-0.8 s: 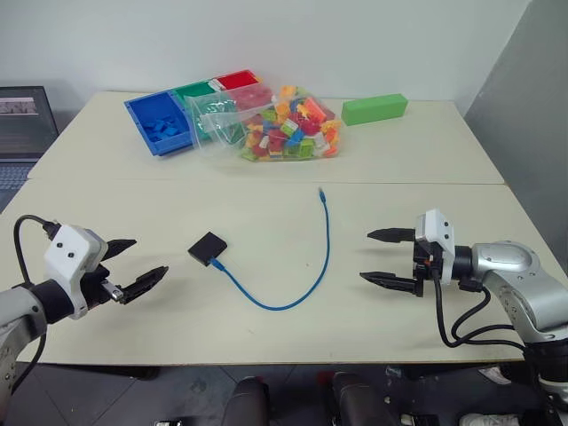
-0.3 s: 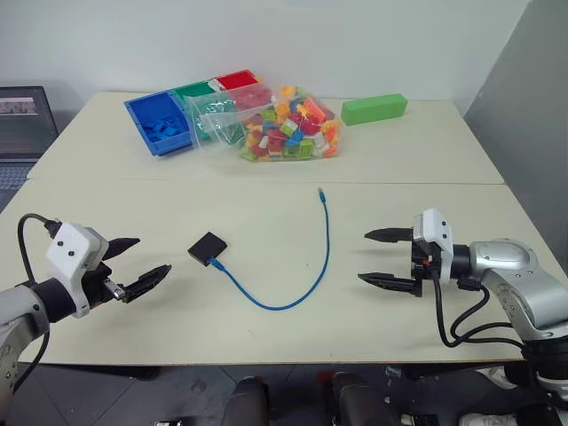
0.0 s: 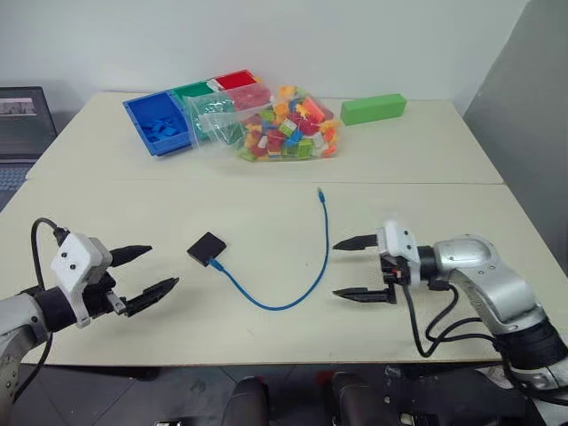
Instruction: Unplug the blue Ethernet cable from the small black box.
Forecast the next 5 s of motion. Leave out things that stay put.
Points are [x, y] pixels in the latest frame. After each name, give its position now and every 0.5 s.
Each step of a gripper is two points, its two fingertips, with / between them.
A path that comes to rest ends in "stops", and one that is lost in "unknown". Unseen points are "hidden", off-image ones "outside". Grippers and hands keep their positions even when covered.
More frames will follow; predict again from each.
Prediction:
small black box: [208, 248] [208, 248] [208, 248] [208, 248] [236, 256] [251, 262] [248, 263] [248, 260] [248, 250] [237, 239] [231, 232]
blue Ethernet cable: [291, 266] [291, 266] [290, 266] [297, 262] [331, 250] [349, 244] [346, 245] [345, 244] [345, 236] [338, 226] [335, 223]
left gripper: [152, 248]/[179, 279] [163, 271]/[181, 310] [167, 271]/[184, 312] [162, 266]/[180, 306] [163, 258]/[181, 297] [173, 257]/[189, 297] [182, 259]/[197, 301] [181, 258]/[197, 299] [187, 253]/[205, 281] [215, 240]/[230, 257] [236, 232]/[243, 243]
right gripper: [332, 248]/[332, 292] [294, 279]/[304, 322] [294, 288]/[299, 307] [304, 289]/[306, 295] [346, 275]/[348, 279] [336, 264]/[337, 274] [282, 261]/[281, 278] [275, 262]/[274, 271] [274, 251]/[274, 257] [267, 237]/[268, 244] [264, 230]/[265, 238]

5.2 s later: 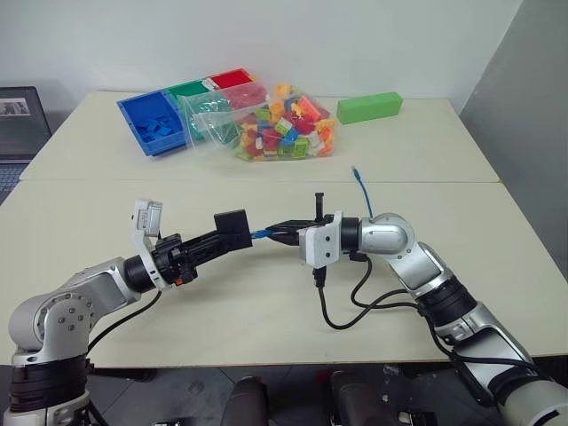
small black box: [233, 230] [243, 232] [253, 233] [253, 231] [253, 230] [254, 232] [250, 233] [236, 226] [232, 218] [203, 198] [178, 219]
blue Ethernet cable: [335, 222] [337, 228] [338, 234] [339, 232] [340, 230] [340, 231] [343, 233] [357, 227] [370, 214] stops
left gripper: [239, 232]/[244, 239] [248, 233]/[252, 240] [257, 233]/[259, 242] [258, 232]/[260, 241] [257, 231]/[260, 240] [257, 233]/[260, 241] [255, 233]/[257, 241] [240, 226]/[244, 235] [236, 217]/[239, 226] [207, 196]/[214, 203] [179, 214]/[195, 219]
right gripper: [265, 229]/[266, 236] [276, 233]/[274, 249] [287, 238]/[281, 263] [281, 235]/[276, 254] [276, 233]/[272, 248] [275, 236]/[273, 245] [284, 239]/[282, 245] [317, 224]/[313, 228] [332, 198]/[321, 209] [310, 202]/[298, 225] [293, 211]/[283, 236]

